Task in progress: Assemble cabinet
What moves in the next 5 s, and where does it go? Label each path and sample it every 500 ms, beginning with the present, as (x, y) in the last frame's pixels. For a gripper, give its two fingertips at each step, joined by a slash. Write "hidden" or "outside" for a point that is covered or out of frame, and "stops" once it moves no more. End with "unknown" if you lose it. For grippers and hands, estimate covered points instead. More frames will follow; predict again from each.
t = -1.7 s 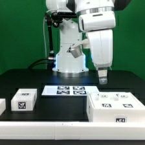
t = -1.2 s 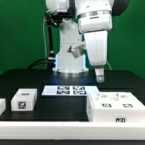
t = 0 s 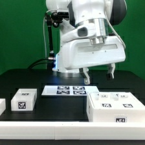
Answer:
gripper: (90, 84)/(108, 80) (96, 82)/(118, 79) (108, 83)/(132, 80) (99, 89)/(122, 86) (101, 95)/(123, 92) (97, 98)/(117, 96) (96, 100)/(117, 98) (98, 101)/(120, 99) (92, 105)/(114, 103) (97, 105)/(116, 103) (103, 104)/(110, 104)

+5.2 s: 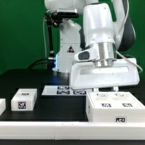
white cabinet body with doors: (115, 108) (115, 104) (115, 98) (116, 97) (116, 93) (116, 91) (118, 94) (118, 95) (118, 95) (119, 97) (119, 97)
gripper: (103, 104)/(110, 104) (103, 96)/(110, 95) (103, 82)/(111, 82) (107, 74)/(116, 73) (107, 73)/(115, 72) (108, 67)/(116, 66) (109, 70)/(117, 69) (108, 66)/(117, 65) (111, 67)/(120, 66) (113, 68)/(123, 67) (107, 68)/(129, 66)

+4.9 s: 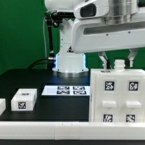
gripper: (110, 68)/(126, 67) (104, 68)/(132, 66) (87, 58)/(115, 56) (76, 59)/(103, 57) (62, 71)/(88, 69) (51, 77)/(76, 75) (37, 77)/(61, 76) (14, 85)/(38, 84) (13, 90)/(36, 89) (13, 95)/(35, 94) (14, 99)/(36, 98)

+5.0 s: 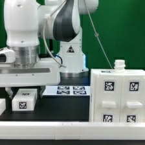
white rectangular cabinet top: (25, 100) (26, 100) (34, 86) (49, 68) (65, 50) (79, 45) (94, 43) (112, 41) (121, 51) (124, 57) (125, 60)
gripper: (14, 99)/(36, 98) (16, 99)/(34, 98) (22, 86)/(42, 85) (31, 76)/(52, 75) (47, 51)/(69, 51) (60, 43)/(84, 43) (89, 38)/(114, 39) (96, 38)/(121, 39) (107, 50)/(131, 50) (109, 55)/(134, 55) (110, 59)/(134, 59)

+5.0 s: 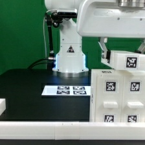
white rectangular cabinet top: (125, 60) (125, 60) (124, 60) (123, 60) (123, 60) (119, 61) (119, 61) (121, 60) stops
gripper: (110, 59)/(134, 59) (107, 58)/(136, 59) (105, 58)/(133, 58) (107, 59)/(131, 59) (107, 59)/(131, 59) (109, 58)/(134, 60) (111, 58)/(132, 61) (117, 58)/(129, 61) (121, 59)/(126, 62) (120, 51)/(130, 53) (117, 49)/(138, 50)

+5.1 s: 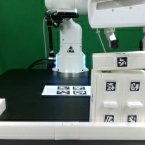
gripper: (116, 49)/(140, 50) (116, 49)/outside (119, 50)/(144, 48) (123, 49)/(138, 47) (127, 50)/(128, 48) (121, 55)/(122, 52) (121, 62)/(123, 57) (119, 61)/(125, 58) (111, 61)/(132, 59) (108, 61)/(134, 60) (109, 61)/(132, 61)

